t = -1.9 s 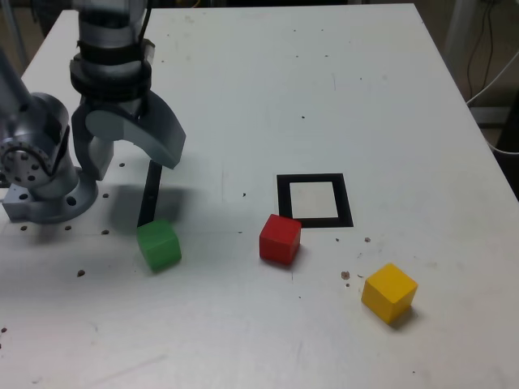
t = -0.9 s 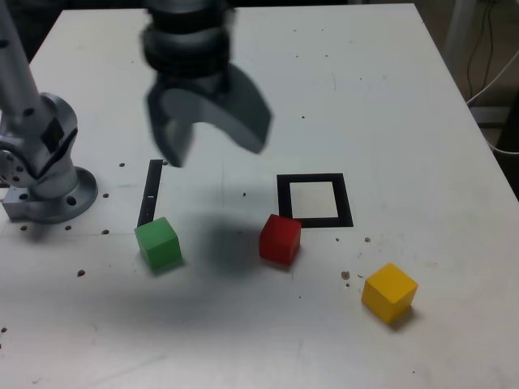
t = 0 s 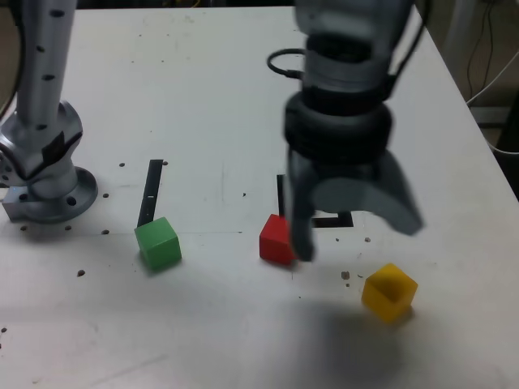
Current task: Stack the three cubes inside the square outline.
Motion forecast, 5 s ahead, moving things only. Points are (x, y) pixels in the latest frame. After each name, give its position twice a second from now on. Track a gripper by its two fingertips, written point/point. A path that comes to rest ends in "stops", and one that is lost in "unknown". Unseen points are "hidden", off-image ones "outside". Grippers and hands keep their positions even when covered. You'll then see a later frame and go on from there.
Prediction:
red cube: (280, 239) (280, 239) (280, 239) (280, 239) (279, 239) (277, 241) (275, 243) (299, 214) (309, 181) (314, 187) (315, 191)
gripper: (401, 245)/(308, 241) (418, 257)/(333, 263) (375, 235)/(294, 236) (312, 245)/(236, 230) (303, 255)/(252, 242) (280, 249)/(258, 244) (273, 253)/(258, 249) (297, 228)/(284, 225) (313, 184)/(301, 182) (315, 198)/(302, 196) (361, 207)/(296, 198)

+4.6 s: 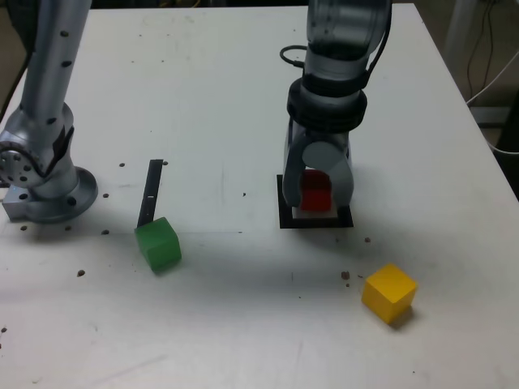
yellow cube: (389, 293) (389, 293) (389, 293) (389, 293) (389, 293) (389, 293) (389, 293) (389, 295) (382, 290) (369, 266) (323, 195)
gripper: (318, 200)/(303, 198) (363, 209)/(294, 199) (373, 172)/(299, 172) (370, 197)/(287, 197) (450, 239)/(367, 261) (421, 267)/(348, 285) (417, 281)/(351, 297) (414, 304)/(363, 313) (395, 303)/(356, 309) (363, 284)/(349, 285) (323, 213)/(316, 212)

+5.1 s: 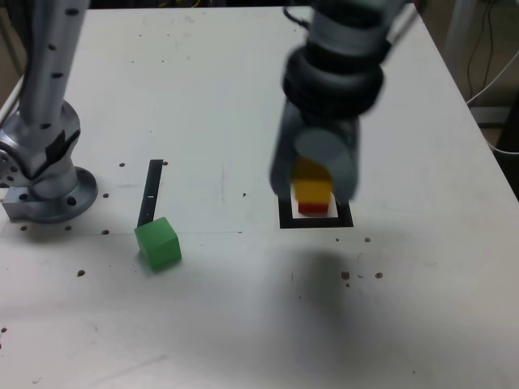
yellow cube: (312, 179) (311, 173) (309, 166) (304, 163) (309, 164) (311, 162) (312, 169) (313, 169) (316, 169) stops
gripper: (302, 188)/(300, 187) (288, 150)/(288, 150) (292, 172)/(292, 172) (287, 169)/(286, 169) (294, 172)/(293, 172) (296, 171)/(295, 170) (300, 178)/(296, 177) (306, 180)/(296, 178) (313, 180)/(300, 178) (363, 191)/(296, 178) (362, 183)/(292, 169)

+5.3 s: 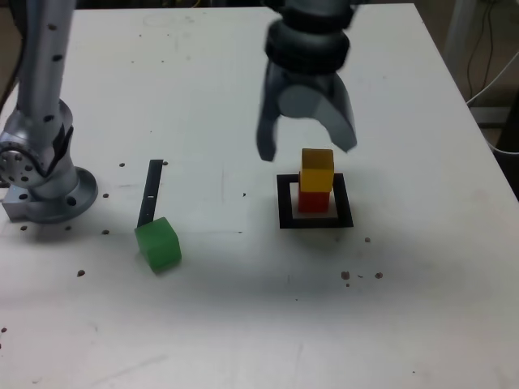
green cube: (158, 244) (158, 244) (158, 244) (158, 244) (159, 243) (160, 242) (161, 243) (160, 248) (167, 240) (204, 165) (294, 136)
gripper: (346, 162)/(272, 149) (251, 165)/(172, 149) (185, 206)/(104, 198) (181, 253)/(100, 249) (205, 261)/(129, 261) (172, 241)/(128, 242) (156, 234)/(137, 235) (158, 239)/(139, 240) (155, 228)/(149, 228) (197, 151)/(193, 150) (286, 125)/(284, 125)

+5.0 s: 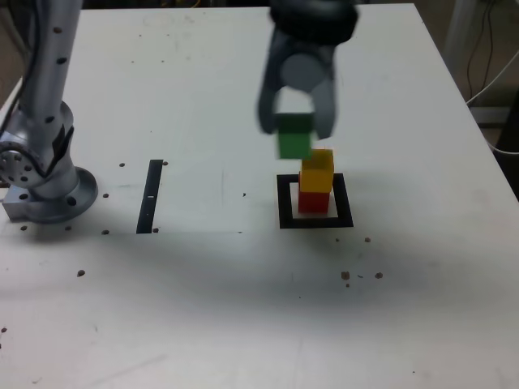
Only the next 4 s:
green cube: (294, 136) (329, 118) (324, 125) (315, 136) (315, 143) stops
gripper: (286, 125)/(284, 125) (325, 105)/(324, 104) (314, 116)/(312, 116) (304, 127)/(301, 126) (317, 139)/(300, 135) (361, 147)/(291, 130) (349, 103)/(269, 93) (245, 121)/(168, 108) (197, 173)/(126, 162)

